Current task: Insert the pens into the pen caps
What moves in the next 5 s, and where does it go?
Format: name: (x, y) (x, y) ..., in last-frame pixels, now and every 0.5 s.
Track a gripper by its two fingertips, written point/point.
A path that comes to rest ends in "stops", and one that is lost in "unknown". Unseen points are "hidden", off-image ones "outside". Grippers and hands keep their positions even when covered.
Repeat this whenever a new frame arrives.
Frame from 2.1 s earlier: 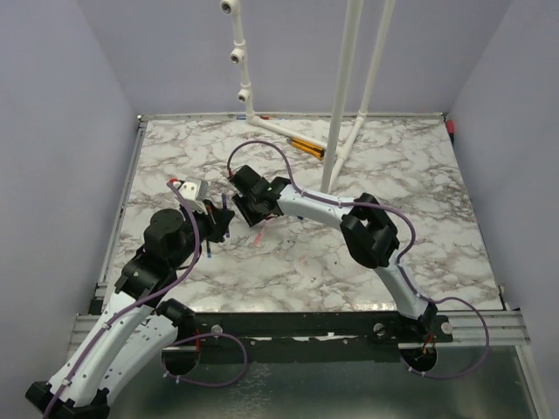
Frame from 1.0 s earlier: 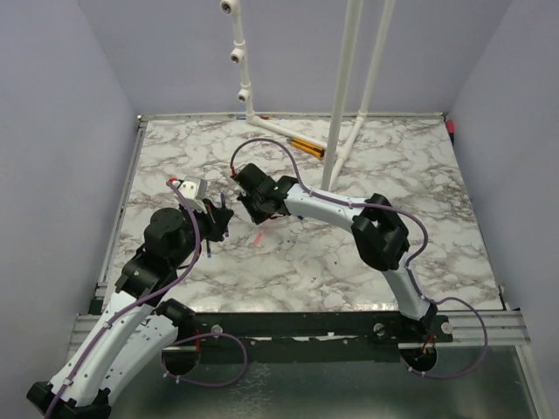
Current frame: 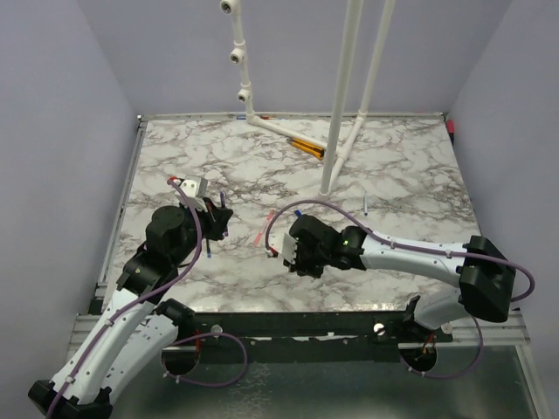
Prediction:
robot's right gripper: (300, 270)/(300, 270) (306, 283)/(306, 283) (305, 286)/(304, 284) (305, 288)/(303, 281) (302, 279)/(302, 267) (298, 259)/(315, 249) (299, 280)/(316, 278) (299, 287)/(314, 289) (300, 284)/(313, 288) (301, 282)/(310, 285) (303, 282)/(306, 282)

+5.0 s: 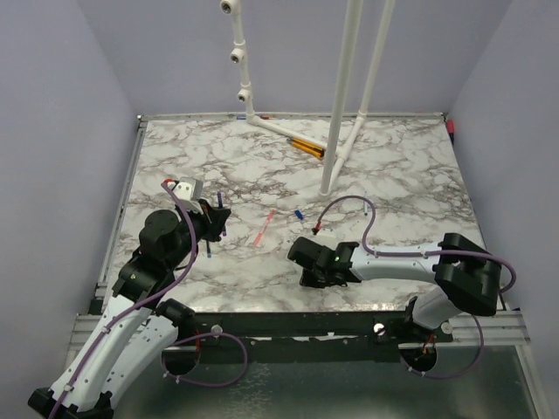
purple pen: (222, 214) (223, 214) (230, 216) (249, 226) (258, 237) (259, 242) stops
clear pen cap: hidden hidden hidden hidden (285, 207) (274, 197) (261, 202) (256, 207) (255, 211) (255, 214) (256, 216)
robot's left gripper: (228, 209)/(229, 209) (229, 209)/(229, 209) (237, 213)/(237, 213) (260, 222)/(260, 223) (269, 240)/(269, 240) (269, 243)/(269, 243) stops
robot's right gripper: (303, 282)/(306, 282) (301, 282)/(302, 282) (302, 266)/(302, 266) (298, 230)/(298, 230) (285, 207)/(285, 207) (269, 196)/(269, 196) (257, 203)/(257, 203) (254, 208)/(254, 208) (254, 213)/(254, 213) (254, 216)/(255, 215) (255, 217)/(255, 217)

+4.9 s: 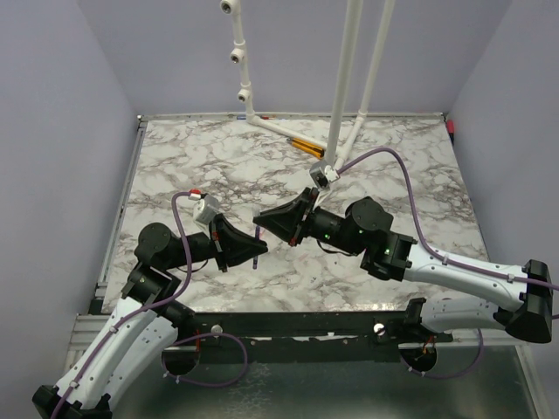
robot's right gripper: (255, 217)/(255, 217) (255, 219)/(256, 219) (255, 222)/(255, 222) (254, 225)/(256, 222) (257, 230)/(266, 218) (249, 210)/(260, 199) (245, 215)/(251, 208) (247, 215)/(247, 215) (252, 222)/(252, 222) (258, 225)/(258, 225) (258, 228)/(258, 228)

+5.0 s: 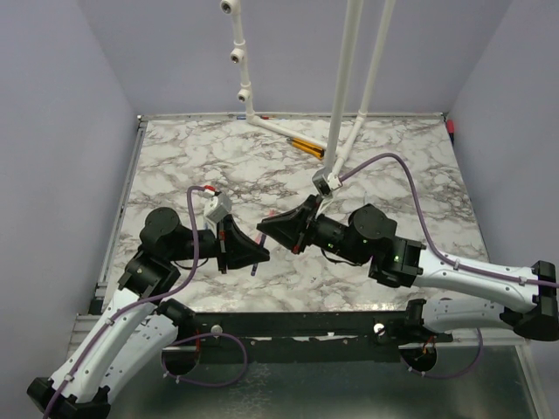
purple pen: (259, 253) (259, 255) (254, 243) (248, 233) (233, 226) (226, 229) (220, 240) (218, 245) stops
robot's left gripper: (270, 252)/(270, 252) (270, 253)/(270, 254) (267, 246)/(267, 246) (260, 225)/(260, 225) (236, 218)/(237, 218) (228, 225)/(229, 225) (222, 237)/(223, 237) (217, 242)/(220, 242) (217, 225)/(231, 222) (242, 216)/(257, 215) (254, 225)/(266, 226)
robot's right gripper: (258, 228)/(258, 228) (260, 228)/(261, 228) (259, 231)/(266, 225) (280, 226)/(293, 218) (291, 238)/(305, 231) (291, 248)/(304, 241) (284, 256)/(297, 248) (286, 259)/(299, 251) (293, 256)/(308, 246) (305, 246)/(324, 236) (305, 252)/(323, 243)

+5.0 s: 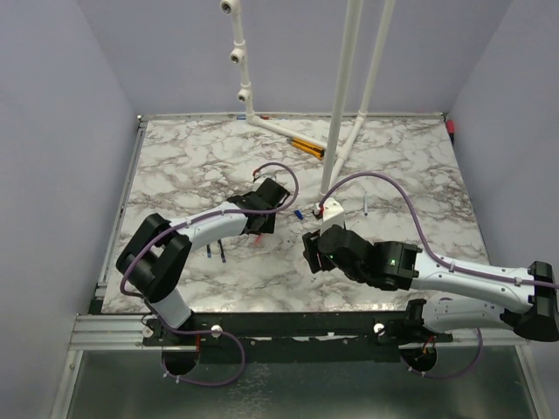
pink-red pen: (263, 228) (263, 228) (265, 230) (269, 230) (273, 230) (275, 232) (276, 237) (277, 239) (276, 236) (275, 235) (270, 229)
robot's left gripper: (254, 225)/(266, 226) (261, 223)/(267, 224) (264, 225)/(264, 225) (269, 221)/(269, 221) (276, 224)/(276, 224) (278, 227)/(278, 227) (281, 232)/(281, 232) (282, 233)/(282, 233) (282, 233)/(286, 237) (284, 235)/(285, 236) (281, 231)/(282, 232)
robot's right gripper: (305, 252)/(323, 243) (304, 254)/(322, 244) (303, 255)/(321, 246) (303, 249)/(320, 241) (299, 233)/(315, 229) (288, 218)/(301, 215) (283, 216)/(293, 213) (282, 216)/(282, 216) (280, 213)/(280, 213) (278, 211)/(278, 211) (281, 215)/(292, 210)

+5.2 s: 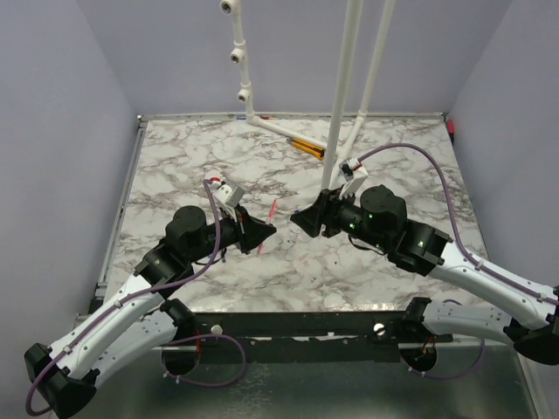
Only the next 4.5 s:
pink-red pen: (267, 226) (256, 226) (250, 228) (249, 228) (248, 228) (249, 228) (250, 228) stops
robot's left gripper: (274, 227)/(276, 228) (262, 226)/(263, 227) stops
robot's right gripper: (292, 216)/(306, 212) (305, 243)/(321, 241) (305, 258)/(321, 258) (299, 253)/(314, 257) (297, 250)/(307, 254) (300, 250)/(308, 253) (302, 250)/(307, 252) (303, 251)/(306, 252) (305, 252)/(305, 252) (307, 243)/(307, 243)

